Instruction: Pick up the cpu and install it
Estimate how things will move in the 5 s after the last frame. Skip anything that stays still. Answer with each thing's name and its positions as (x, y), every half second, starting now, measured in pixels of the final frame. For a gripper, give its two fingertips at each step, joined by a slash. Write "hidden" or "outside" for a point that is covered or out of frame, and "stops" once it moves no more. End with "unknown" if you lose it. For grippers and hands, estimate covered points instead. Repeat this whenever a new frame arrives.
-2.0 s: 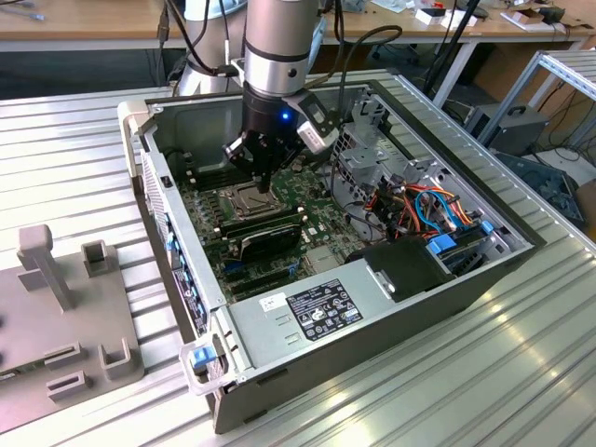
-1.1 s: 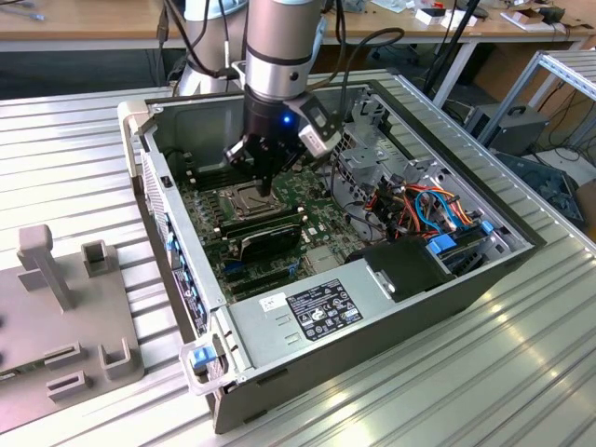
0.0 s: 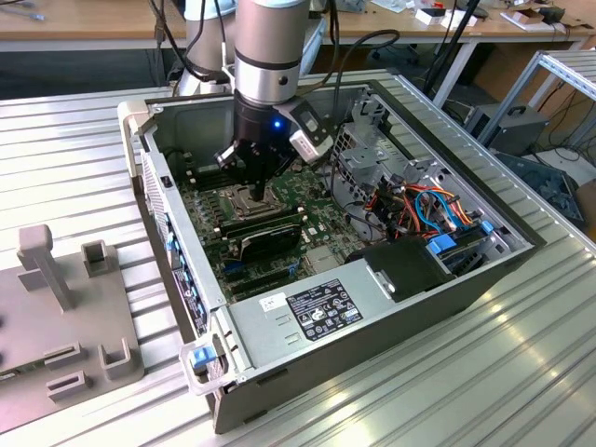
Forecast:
gripper: (259, 195)/(258, 196) (255, 197)/(254, 197) (251, 198)/(251, 199) (249, 200)/(249, 200) (249, 200)/(249, 200) (249, 201)/(249, 201) (249, 201)/(249, 201) (248, 205)/(248, 205) (247, 207)/(247, 207) stops

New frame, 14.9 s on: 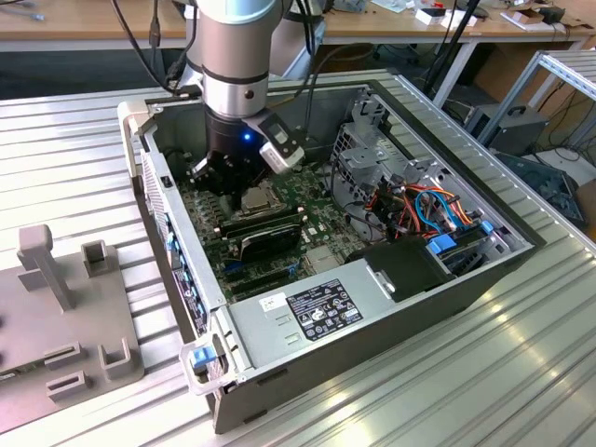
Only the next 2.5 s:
gripper: (236, 206)/(236, 206) (236, 201)/(236, 201) (242, 200)/(242, 200) (252, 198)/(251, 198) (261, 195)/(260, 195) (261, 194)/(260, 194)

